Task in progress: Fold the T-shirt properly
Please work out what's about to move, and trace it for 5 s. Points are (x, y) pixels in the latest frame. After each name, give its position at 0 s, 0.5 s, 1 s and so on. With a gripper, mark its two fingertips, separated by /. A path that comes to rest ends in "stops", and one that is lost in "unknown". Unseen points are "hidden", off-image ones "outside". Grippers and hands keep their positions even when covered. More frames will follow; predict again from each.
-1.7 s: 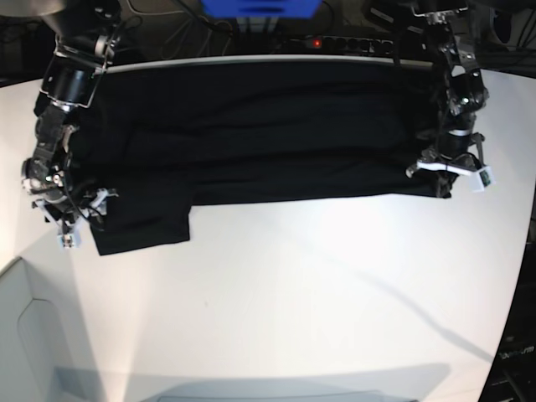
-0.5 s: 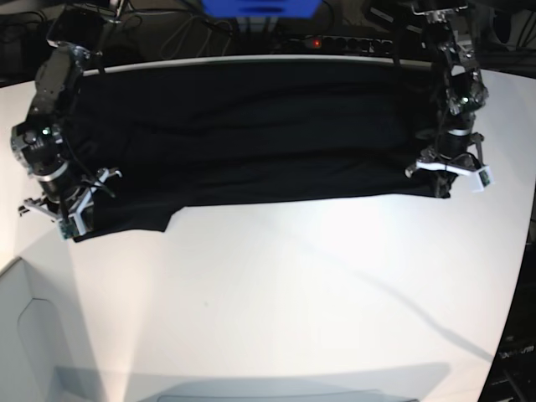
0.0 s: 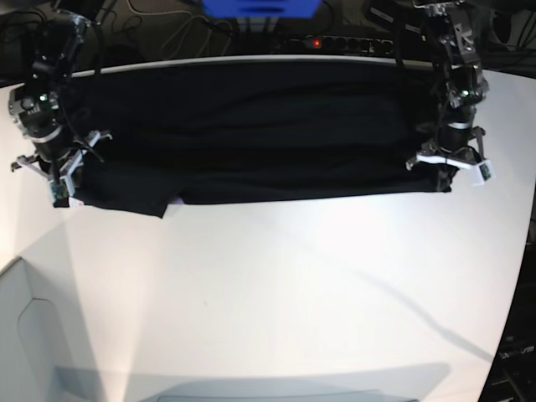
robot's left gripper: (440, 189)/(439, 189) (456, 179)/(455, 179) (454, 164)/(453, 165) (449, 143)/(448, 144) (448, 142)/(447, 142) (455, 138)/(454, 139) (454, 134)/(450, 137) (470, 128)/(443, 143) (455, 124)/(427, 139) (435, 128)/(422, 134) (429, 131)/(427, 132)
robot's right gripper: (79, 185)/(76, 186) (82, 158)/(80, 158) (84, 147)/(81, 148) (83, 147)/(81, 148) (81, 147)/(79, 148) (80, 133)/(78, 133) (91, 129)/(68, 132) (111, 141)/(86, 145) (120, 139)/(97, 142) (115, 145)/(92, 148) (114, 149)/(92, 152)

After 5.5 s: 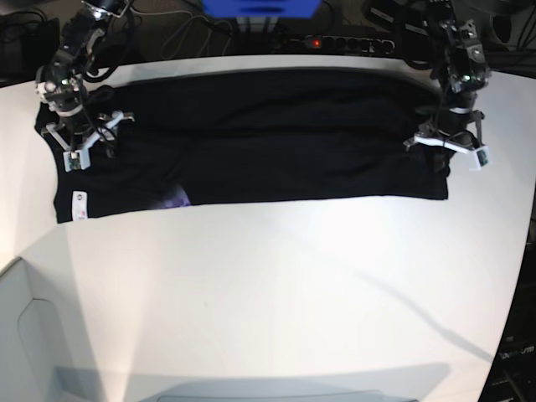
black T-shirt with sun print: (241, 140) (235, 141) (229, 142) (243, 145) (246, 144) (246, 143) (246, 142) (245, 142) (217, 144) (189, 146) (188, 146)
robot's left gripper: (436, 161)/(433, 162) (366, 155)/(363, 156) (376, 174)/(373, 175) (444, 177)/(442, 178) (443, 159)/(440, 161) (454, 136)/(429, 152) (446, 131)/(433, 140) (443, 143)/(441, 145) (351, 155)/(347, 156) (236, 170)/(232, 169) (215, 158)/(211, 157)

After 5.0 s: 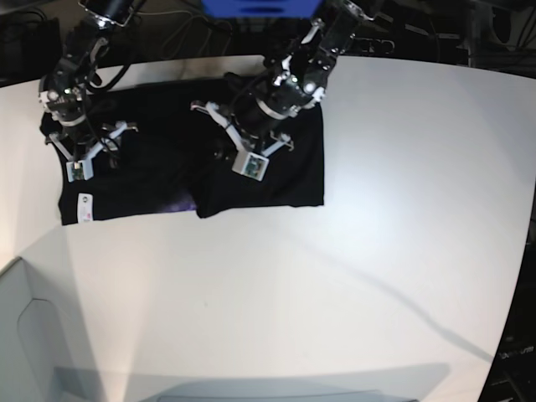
black T-shirt with sun print: (188, 146) (188, 146) (188, 145) (188, 145) (188, 145) (188, 145) (190, 146) (190, 150) (187, 151) (193, 154) (239, 154)
robot's left gripper: (215, 158)/(211, 157) (212, 158)/(198, 151) (240, 179)/(216, 168) (257, 142)/(239, 132) (199, 140)/(185, 125) (374, 201)/(354, 200) (365, 175)/(347, 175) (349, 178)/(332, 178) (352, 178)/(334, 178) (350, 186)/(332, 186) (350, 185)/(333, 185)
robot's right gripper: (118, 164)/(96, 167) (118, 165)/(96, 168) (118, 165)/(95, 168) (119, 165)/(96, 168) (113, 172)/(90, 175) (105, 184)/(77, 188) (95, 175)/(68, 175) (93, 175)/(69, 173) (91, 174)/(86, 174) (90, 200)/(85, 200) (212, 194)/(206, 197)

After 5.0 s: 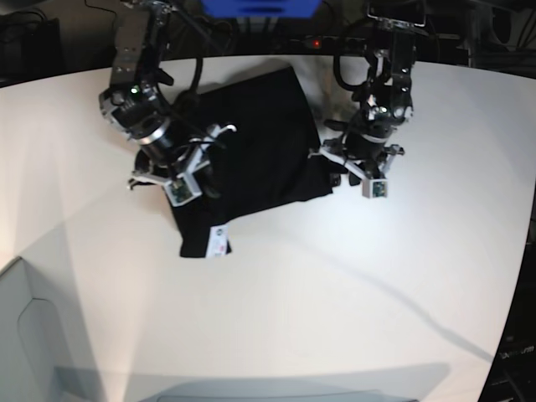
black T-shirt with sun print: (239, 154) (265, 154) (268, 155) (270, 150) (270, 148) (271, 150) (271, 150) (271, 150) (273, 149) stops
robot's left gripper: (350, 185)/(333, 185) (351, 184)/(334, 184) (381, 171)/(362, 173) (350, 150)/(350, 150) (347, 151)/(347, 151) (402, 144)/(402, 144) (456, 137)/(456, 137) (456, 139)/(456, 139) (455, 138)/(455, 138) (413, 119)/(398, 136) (346, 119)/(331, 136)
robot's right gripper: (212, 194)/(206, 197) (295, 163)/(290, 168) (303, 167)/(299, 172) (307, 163)/(303, 168) (312, 144)/(309, 149) (315, 141)/(298, 168) (256, 158)/(233, 179) (249, 136)/(226, 157) (275, 126)/(255, 150) (228, 181)/(204, 201) (228, 182)/(204, 202)

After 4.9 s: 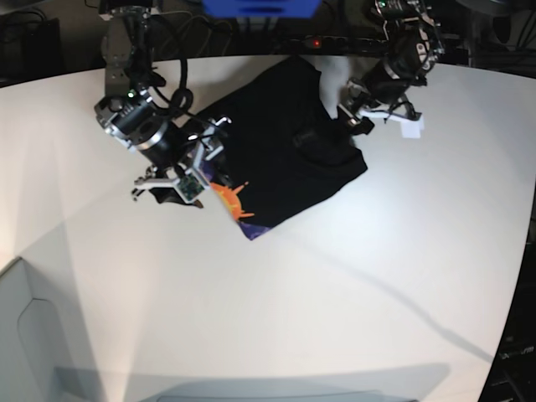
black T-shirt with sun print: (276, 148) (275, 148) (276, 148) (276, 148) (274, 163) (254, 184) (211, 176) (183, 171) stops
robot's left gripper: (351, 122)/(336, 138) (322, 125)/(313, 135) (318, 130)/(316, 133) (320, 134)/(318, 136) (327, 159)/(324, 160) (297, 220)/(293, 218) (219, 220)/(219, 215) (174, 207)/(176, 203) (172, 245)/(179, 223) (256, 322)/(250, 298) (409, 237)/(391, 223)
robot's right gripper: (228, 182)/(204, 202) (227, 181)/(203, 202) (218, 185)/(212, 190) (216, 159)/(213, 161) (172, 192)/(169, 194) (107, 191)/(104, 192) (62, 168)/(59, 168) (59, 153)/(56, 153) (59, 155)/(57, 155) (122, 176)/(119, 176) (221, 152)/(218, 154)

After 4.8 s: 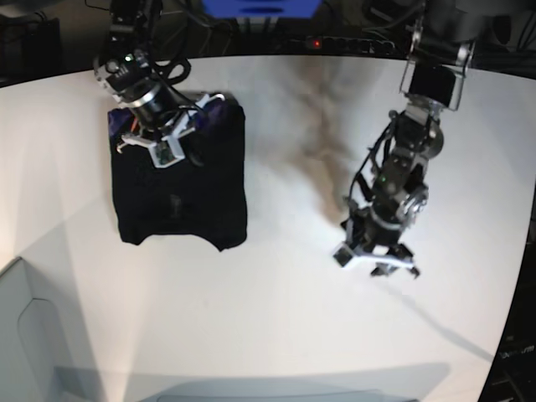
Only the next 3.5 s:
robot's left gripper: (369, 278)/(354, 260) (420, 217)/(401, 203) (418, 197)/(399, 183) (424, 158)/(403, 146) (415, 114)/(403, 109) (418, 29)/(418, 29) outside (357, 29)/(357, 29)
robot's right gripper: (201, 161)/(198, 163) (222, 131)/(220, 132) (193, 158)/(190, 159) (140, 147)/(137, 147) (94, 156)/(92, 156) (99, 34)/(96, 34) (149, 8)/(147, 8) (172, 15)/(171, 14)

